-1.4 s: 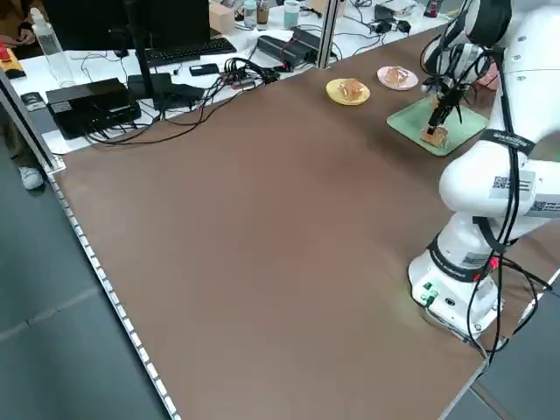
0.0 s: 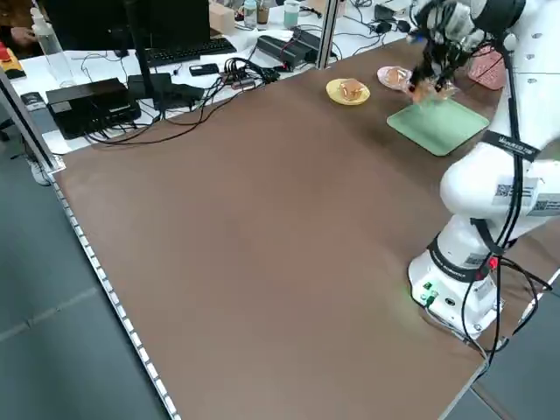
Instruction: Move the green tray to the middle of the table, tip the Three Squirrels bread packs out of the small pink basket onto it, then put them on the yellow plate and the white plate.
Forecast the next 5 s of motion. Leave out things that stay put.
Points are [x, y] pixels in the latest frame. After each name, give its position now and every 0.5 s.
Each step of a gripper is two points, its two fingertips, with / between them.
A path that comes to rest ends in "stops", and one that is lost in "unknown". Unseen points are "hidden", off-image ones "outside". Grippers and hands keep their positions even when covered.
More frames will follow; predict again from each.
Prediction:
wrapped bread pack: [422, 91] [397, 80] [372, 70] [362, 69] [360, 73] [358, 75] [355, 77] [352, 78] [350, 77] stops
wrapped bread pack: [444, 89] [429, 75] [415, 61] [405, 60] [400, 67] stops
robot's left gripper: [416, 87]/[410, 91] [385, 63]/[378, 68] [361, 59]/[352, 64] [363, 62]/[353, 65] [360, 68]/[350, 71] [360, 69]/[350, 72] [356, 70]/[345, 73] [356, 68]/[344, 72] [358, 68]/[343, 72] [360, 66]/[342, 71] [359, 63]/[342, 68]
robot's right gripper: [440, 86]/[436, 90] [431, 52]/[426, 56] [411, 50]/[406, 53] [405, 57]/[399, 60] [399, 64]/[394, 66] [400, 62]/[393, 66] [403, 62]/[393, 68] [403, 61]/[393, 67] [404, 59]/[394, 64] [408, 55]/[398, 61] [411, 46]/[400, 51]

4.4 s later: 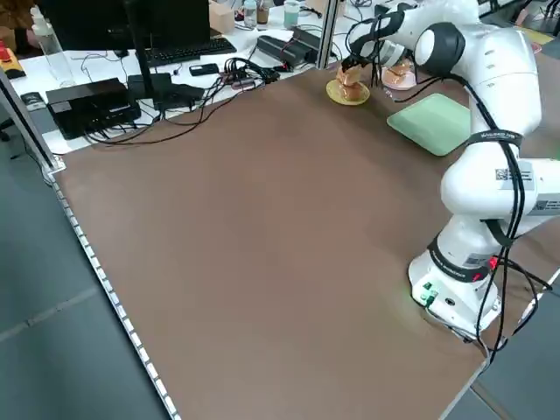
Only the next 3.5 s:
robot's left gripper: [360, 66]/[342, 71] [360, 64]/[343, 69] [362, 58]/[344, 59] [368, 43]/[348, 43] [360, 28]/[337, 28] [352, 12]/[327, 14] outside/[308, 1] outside/[305, 9]
robot's right gripper: [407, 57]/[397, 63] [410, 49]/[399, 55] [426, 26]/[414, 30] outside outside outside outside outside

